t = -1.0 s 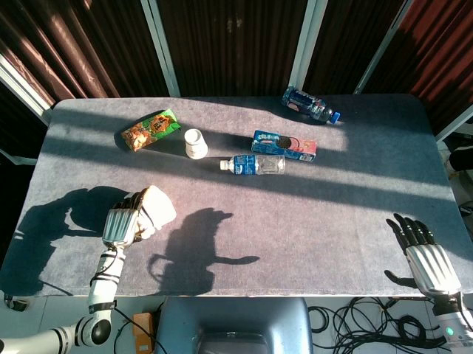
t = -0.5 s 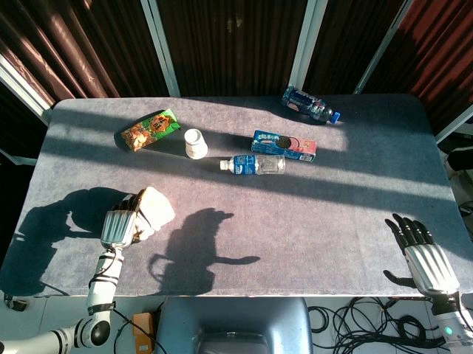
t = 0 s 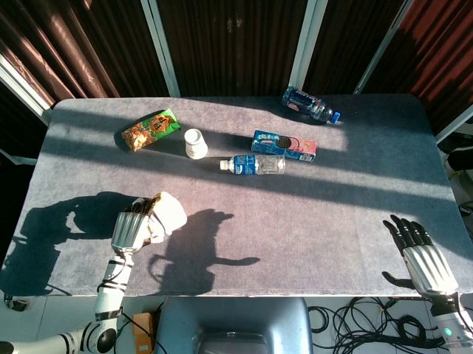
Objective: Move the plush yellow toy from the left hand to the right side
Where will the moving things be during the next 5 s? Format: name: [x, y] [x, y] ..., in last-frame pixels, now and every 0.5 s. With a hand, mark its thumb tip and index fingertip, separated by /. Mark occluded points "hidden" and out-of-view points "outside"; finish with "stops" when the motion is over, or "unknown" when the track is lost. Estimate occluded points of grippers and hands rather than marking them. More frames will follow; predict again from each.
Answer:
yellow plush toy: [157, 220] [224, 238] [252, 239] [246, 232] [239, 228] [241, 230] [241, 230] [241, 230] [241, 230] [239, 224] [291, 210]
left robot hand: [153, 233]/[156, 197] [213, 257]/[227, 218] [245, 260]/[259, 221] [250, 253]/[260, 221] [230, 245]/[244, 215] [149, 238]/[163, 201] [119, 257]/[127, 218] [107, 266]/[113, 226] [102, 268]/[110, 226] stops
right robot hand: [382, 272]/[383, 221] [384, 270]/[387, 218] [386, 270]/[390, 217] [385, 272]/[387, 219] [384, 273]/[385, 221] [375, 277]/[372, 225] [322, 263]/[312, 213] [274, 256]/[256, 208] [253, 252]/[235, 206] [249, 241]/[233, 204] [301, 228]/[289, 192]

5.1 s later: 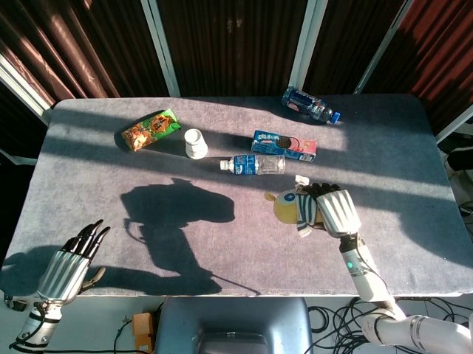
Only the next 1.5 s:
yellow plush toy: [305, 207] [329, 217] [333, 214] [330, 226]
right robot hand: [313, 226]/[302, 189] [339, 236]/[326, 196] [341, 241]/[333, 194] [350, 255]/[350, 205]

